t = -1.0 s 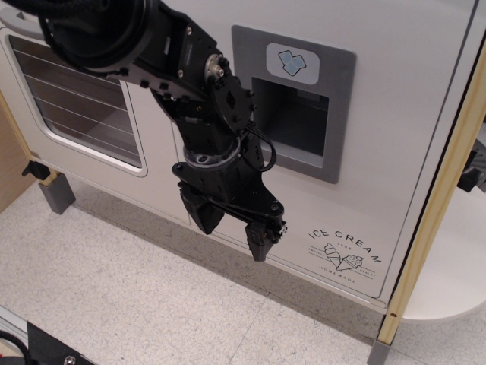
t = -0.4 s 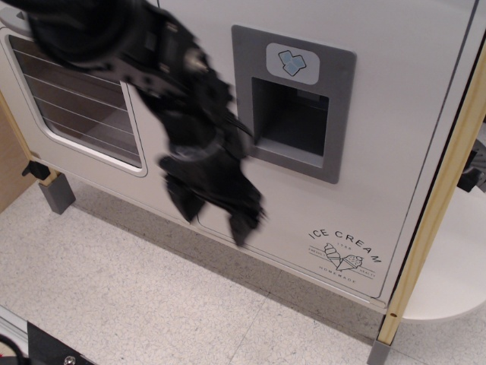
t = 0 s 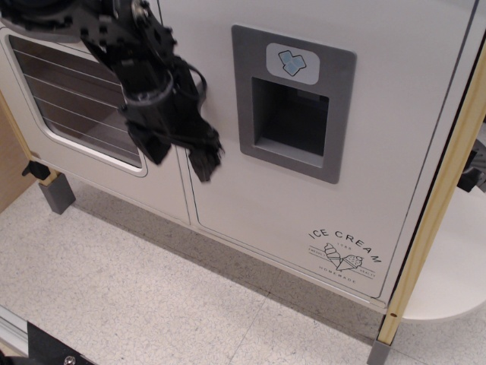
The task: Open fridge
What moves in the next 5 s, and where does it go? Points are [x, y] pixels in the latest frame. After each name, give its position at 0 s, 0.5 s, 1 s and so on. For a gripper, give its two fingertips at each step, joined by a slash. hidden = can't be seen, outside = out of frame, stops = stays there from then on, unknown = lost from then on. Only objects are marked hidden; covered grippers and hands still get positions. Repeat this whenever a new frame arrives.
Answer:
white fridge door: [311, 126] [311, 126] [311, 126] [309, 128] [298, 133] [287, 138] [285, 137] [285, 137] [285, 137] [277, 144] [267, 154]
black robot gripper: [156, 163]/[204, 181] [151, 132]/[197, 146] [171, 127]/[206, 139] [175, 142]/[195, 147] [162, 170]/[178, 176] [128, 186]/[160, 199] [63, 208]/[112, 225] [48, 171]/[99, 174] [77, 169]/[129, 160] [76, 179]/[122, 167] [70, 197]/[111, 182]

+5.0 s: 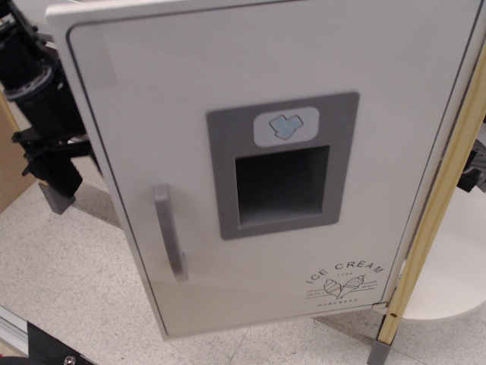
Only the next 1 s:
white fridge door: [267, 154] [280, 189] [348, 211]
black robot gripper: [70, 197]/[111, 182] [115, 258]/[156, 257] [204, 285]/[248, 304]

